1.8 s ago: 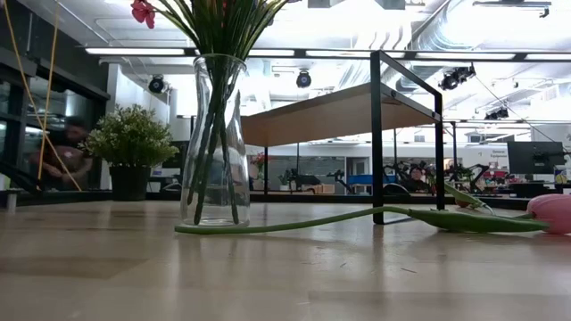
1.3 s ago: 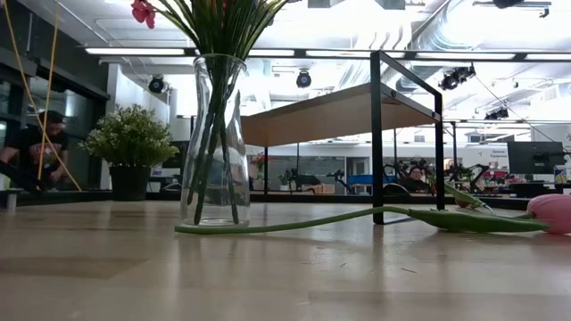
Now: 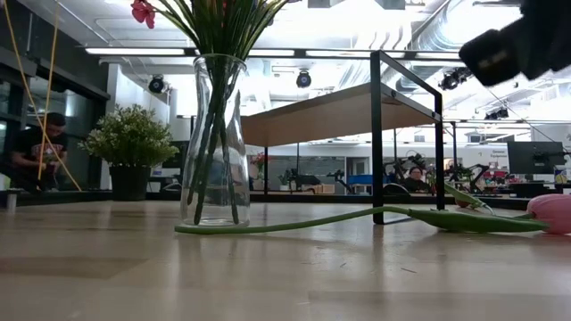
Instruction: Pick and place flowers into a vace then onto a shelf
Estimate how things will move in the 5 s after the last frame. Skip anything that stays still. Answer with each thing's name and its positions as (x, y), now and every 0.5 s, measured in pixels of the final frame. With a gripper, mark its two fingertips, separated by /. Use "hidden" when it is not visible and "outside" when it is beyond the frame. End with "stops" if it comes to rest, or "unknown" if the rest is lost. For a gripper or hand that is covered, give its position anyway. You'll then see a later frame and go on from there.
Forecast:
pink tulip with green stem: (424, 217) (424, 217) (424, 217) (424, 217) (424, 217) (424, 217) (424, 217) (424, 217) (438, 215) (457, 214) (484, 213)
black robot gripper: (486, 85)/(532, 78) (502, 126)/(537, 122) (501, 127)/(535, 101) (500, 131)/(532, 88) (498, 151)/(523, 117) (496, 175)/(521, 164) (507, 194)/(538, 190) (519, 214)/(554, 216) (533, 217)/(562, 221) (547, 217)/(569, 220) (562, 211)/(569, 216)

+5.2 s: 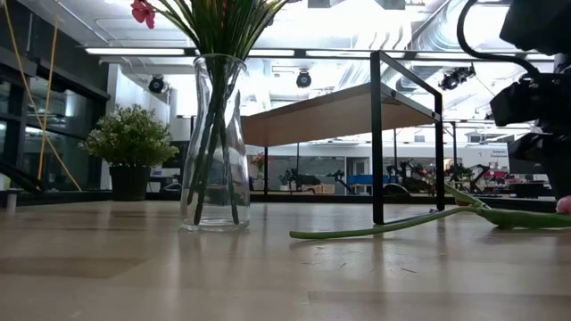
pink tulip with green stem: (484, 213) (484, 213) (484, 213) (484, 213) (484, 213) (488, 213) (500, 212) (510, 211) (520, 210) (534, 209) (538, 209)
black robot gripper: (564, 206)/(569, 210) (555, 196)/(569, 196) (531, 175)/(563, 164) (531, 206)/(569, 209) (538, 214)/(569, 219) (547, 219)/(569, 224) (560, 219)/(569, 223) (569, 217)/(569, 221) stops

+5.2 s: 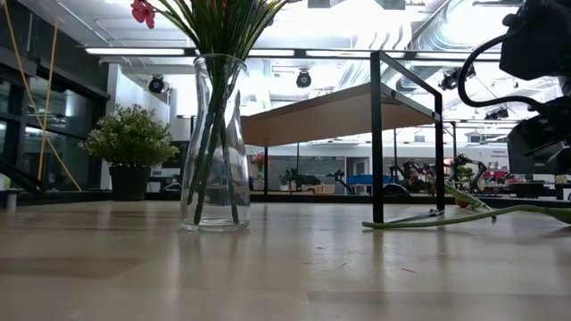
pink tulip with green stem: (539, 210) (540, 210) (540, 210) (540, 210) (540, 210) (540, 210) (543, 208) (547, 180) (543, 116) (548, 70) (562, 60)
black robot gripper: (569, 214)/(569, 218) (569, 214)/(569, 218) (569, 214)/(569, 218) (569, 214)/(569, 218) (569, 214)/(569, 217) (569, 214)/(569, 216) (569, 209)/(569, 212) (569, 177)/(569, 179) (569, 112)/(569, 114) (569, 75)/(569, 78) outside

